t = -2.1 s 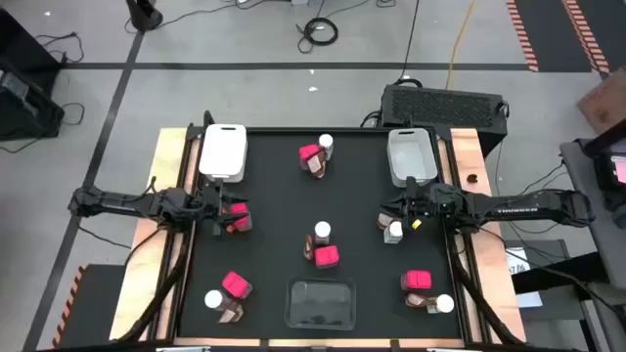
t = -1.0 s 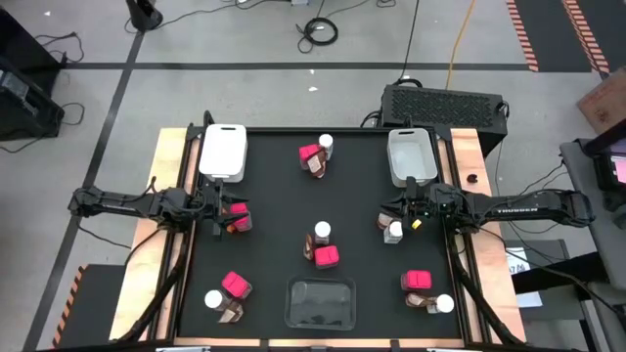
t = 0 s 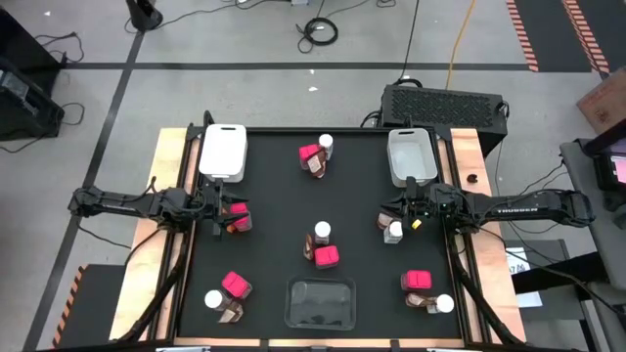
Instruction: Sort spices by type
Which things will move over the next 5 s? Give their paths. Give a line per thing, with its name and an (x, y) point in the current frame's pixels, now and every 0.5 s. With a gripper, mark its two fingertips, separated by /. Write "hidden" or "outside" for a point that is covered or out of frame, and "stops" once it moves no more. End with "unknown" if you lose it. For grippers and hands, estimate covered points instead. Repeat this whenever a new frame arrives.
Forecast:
left gripper: (249, 199)/(247, 215) (249, 199)/(247, 215) (246, 195)/(245, 209) (242, 192)/(239, 207) (241, 195)/(237, 212) (241, 199)/(236, 217) (242, 200)/(237, 219) (252, 195)/(251, 212) (266, 197)/(267, 214) (269, 200)/(270, 217) (271, 204)/(272, 221)
right gripper: (380, 204)/(380, 208) (380, 204)/(380, 208) (379, 200)/(379, 204) (379, 179)/(379, 183) (383, 188)/(382, 195) (387, 198)/(386, 207) (391, 206)/(390, 218) (391, 211)/(390, 226) (385, 213)/(385, 228) (382, 214)/(382, 226) (381, 216)/(380, 223)

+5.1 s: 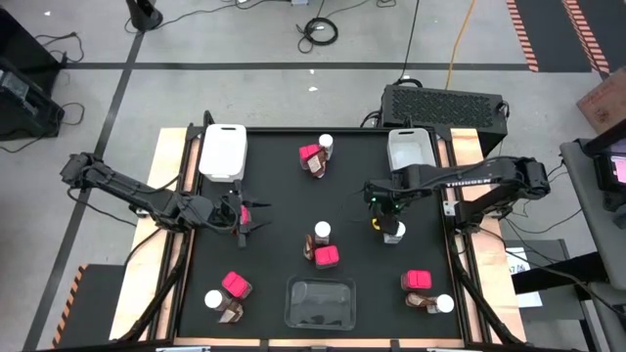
brown spice packet: (382, 217) (376, 183) (401, 138) (414, 139) (405, 144) (404, 144) (403, 144) (403, 144) hidden hidden hidden
right gripper: (380, 216)/(379, 222) (376, 179)/(374, 185) (402, 133)/(398, 136) (414, 132)/(409, 136) (408, 135)/(401, 138) (409, 129)/(398, 133) (411, 123)/(394, 128) (381, 144)/(370, 154) (357, 196)/(353, 210) (355, 200)/(352, 215) (352, 205)/(350, 220)

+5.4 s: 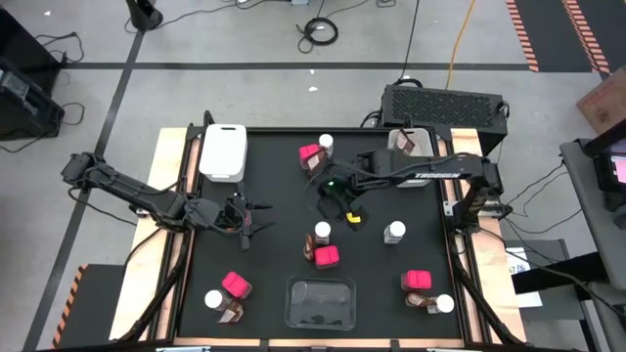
brown spice packet: (419, 300) (419, 300) (419, 300) hidden (419, 300) (419, 300) (419, 300) (416, 299) (409, 296) (391, 281) (366, 219)
right gripper: (350, 208)/(349, 224) (355, 243)/(360, 259) (382, 282)/(390, 297) (409, 300)/(419, 314) (411, 297)/(421, 312) (410, 294)/(418, 309) (411, 294)/(418, 309) (412, 297)/(415, 304) (407, 294)/(410, 300) (391, 279)/(394, 285) (370, 218)/(371, 224)

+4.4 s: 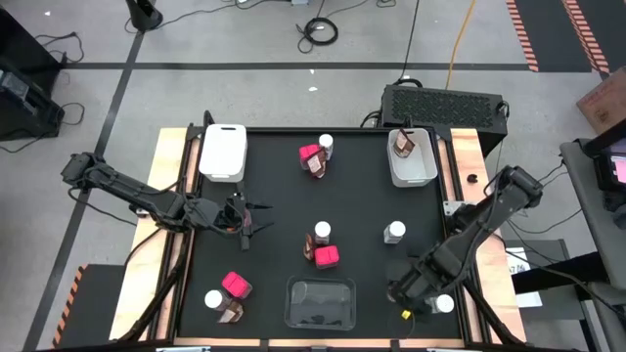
brown spice packet: (396, 292) (369, 236) (354, 153) (400, 99) (405, 117) (411, 136) (411, 140) stops
right gripper: (396, 290)/(399, 296) (372, 235)/(374, 241) (361, 151)/(359, 156) (405, 99)/(400, 103) (409, 115)/(404, 119) (414, 131)/(408, 135) (414, 136)/(409, 139) (417, 137)/(407, 142) (416, 127)/(402, 133) (385, 127)/(374, 137) (342, 142)/(334, 154)

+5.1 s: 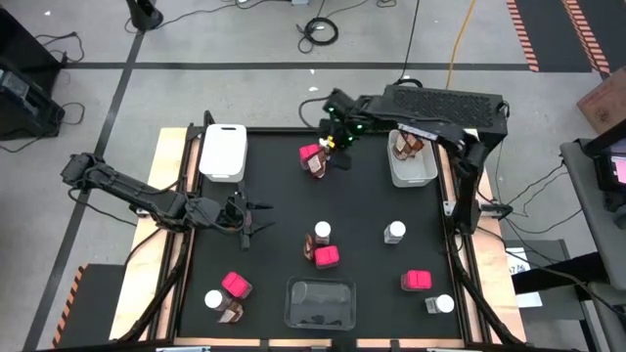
brown spice packet: (316, 163) (316, 163) (316, 163) (319, 170) (331, 160) (344, 151) (375, 142) (398, 136) (406, 131) (414, 128) (419, 132)
right gripper: (333, 146)/(326, 158) (323, 150)/(316, 162) (322, 155)/(314, 166) (321, 161)/(316, 164) (334, 151)/(329, 154) (348, 141)/(343, 144) (379, 134)/(374, 137) (400, 132)/(396, 135) (408, 125)/(403, 129) (416, 121)/(411, 125) (420, 125)/(415, 129)

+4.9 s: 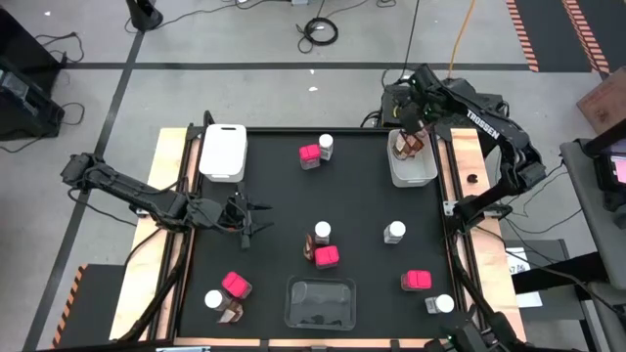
brown spice packet: (419, 131) (420, 136) (422, 141) (423, 144) (423, 146) (424, 146) (426, 145) (428, 143) (428, 142) hidden (430, 142)
left gripper: (273, 207)/(275, 223) (273, 207)/(275, 223) (273, 207)/(275, 223) (273, 207)/(275, 223) (273, 207)/(275, 223) (273, 208)/(275, 223) (272, 208)/(274, 224) (272, 208)/(274, 224) (272, 211)/(273, 227) (271, 226)/(269, 241) (251, 255)/(245, 269)
right gripper: (420, 124)/(415, 128) (420, 129)/(415, 133) (420, 135)/(416, 139) (421, 138)/(415, 142) (422, 140)/(414, 145) (423, 139)/(413, 145) (424, 137)/(411, 144) (423, 131)/(408, 140) (398, 137)/(386, 148) (372, 170)/(365, 182) (363, 198)/(359, 212)

